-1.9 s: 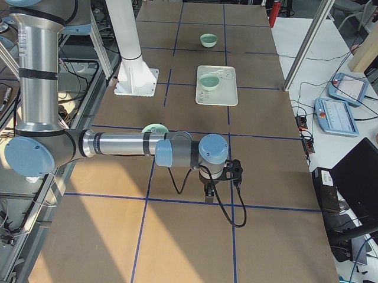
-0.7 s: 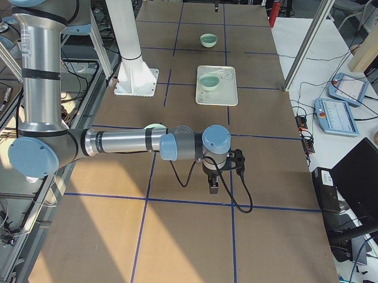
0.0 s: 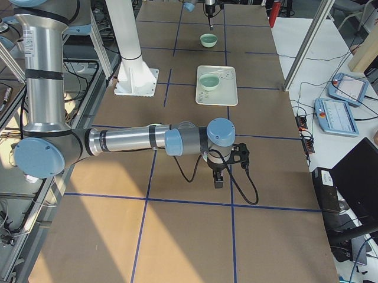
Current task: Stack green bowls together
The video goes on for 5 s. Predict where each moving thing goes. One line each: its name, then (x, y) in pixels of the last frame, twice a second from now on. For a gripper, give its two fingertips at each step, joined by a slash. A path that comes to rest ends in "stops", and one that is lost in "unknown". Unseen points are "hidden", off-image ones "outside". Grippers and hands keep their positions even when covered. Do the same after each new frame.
light green bowl: (209, 40) (209, 40) (209, 40) (210, 40) (212, 38) (214, 38) (213, 46) (211, 54) (210, 62) (210, 70) (209, 76)
robot's left gripper: (209, 25)/(210, 29) (206, 32)/(207, 36) (206, 35)/(207, 37) (206, 34)/(207, 34) (206, 31)/(206, 31) (210, 32)/(210, 32) (211, 33)/(211, 33) (206, 43)/(207, 44) (205, 58)/(205, 58) (203, 66)/(204, 66) (204, 68)/(204, 69)
robot's right gripper: (215, 163)/(217, 184) (219, 152)/(218, 171) (217, 149)/(217, 167) (215, 151)/(215, 167) (216, 152)/(217, 168) (215, 156)/(216, 172) (213, 161)/(214, 171) (215, 162)/(215, 164) (223, 154)/(223, 155) (226, 148)/(226, 149) (226, 147)/(226, 148)

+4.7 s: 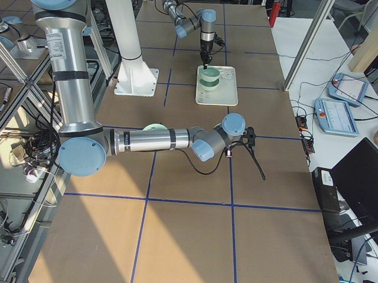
robot's left gripper: (204, 67)/(204, 67) (205, 70)/(205, 70) (205, 68)/(207, 70) (209, 54)/(215, 58) (216, 34)/(220, 39) (221, 21)/(225, 27) (223, 15)/(226, 21) (224, 14)/(226, 20) (224, 14)/(226, 20) (224, 11)/(226, 17) outside/(223, 5)
robot's right gripper: (226, 148)/(226, 149) (227, 147)/(227, 148) (228, 142)/(228, 143) (233, 113)/(233, 114) (225, 95)/(225, 95) (215, 84)/(215, 85) (212, 80)/(212, 81) (211, 80)/(211, 81) (215, 73)/(214, 84) (219, 83)/(220, 94) (220, 107)/(225, 121)

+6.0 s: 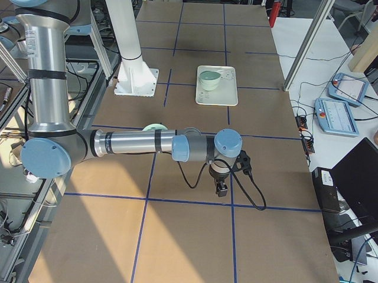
robot's right gripper: (213, 172)/(218, 192) (211, 176)/(216, 196) (213, 176)/(216, 197) (213, 176)/(217, 196) (213, 176)/(216, 197) (211, 180)/(214, 201) (212, 184)/(215, 205) stops

